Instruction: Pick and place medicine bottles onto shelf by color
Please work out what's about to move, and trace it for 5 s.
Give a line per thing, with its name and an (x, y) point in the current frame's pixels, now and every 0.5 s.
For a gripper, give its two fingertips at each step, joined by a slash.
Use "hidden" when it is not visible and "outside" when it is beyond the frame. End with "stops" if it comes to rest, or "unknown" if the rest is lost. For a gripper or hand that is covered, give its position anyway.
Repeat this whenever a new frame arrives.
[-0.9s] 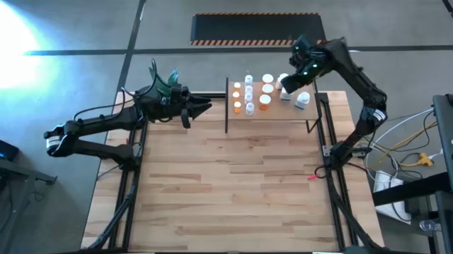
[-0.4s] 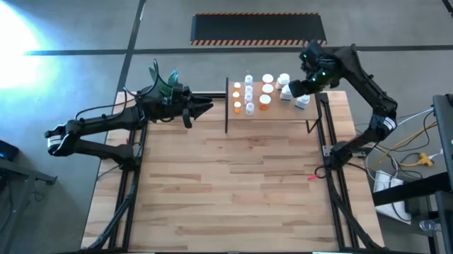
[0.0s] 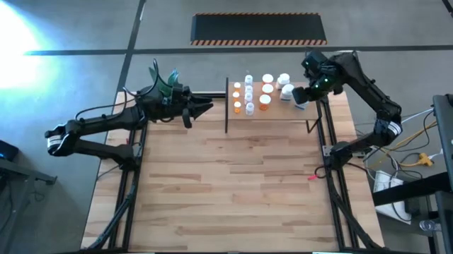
white bottle with blue label: (302, 101) (302, 101) (300, 100) (295, 102) stops
robot's left gripper: (212, 100)/(213, 103) (212, 100)/(213, 104) (212, 100)/(213, 104) (212, 100)/(213, 103) (212, 99)/(213, 103) (213, 94)/(213, 98) (211, 87)/(213, 89) (209, 87)/(212, 89) (208, 87)/(211, 89) (211, 90)/(213, 93) (185, 114)/(185, 114)
robot's right gripper: (308, 99)/(308, 99) (304, 103)/(304, 103) (307, 94)/(307, 94) (295, 100)/(295, 100) (295, 93)/(295, 93) (302, 96)/(302, 96) (308, 127)/(308, 127) (290, 128)/(290, 128) (283, 147)/(283, 147) stops

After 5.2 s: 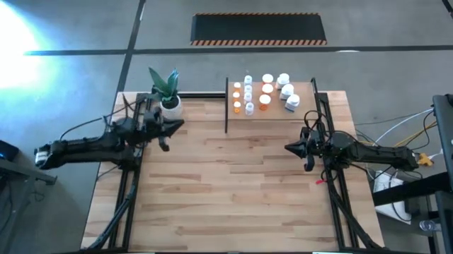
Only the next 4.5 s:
robot's left gripper: (186, 122)/(186, 122) (180, 132)/(180, 132) (180, 140)/(180, 140) (182, 142)/(182, 142) (183, 143)/(183, 143) stops

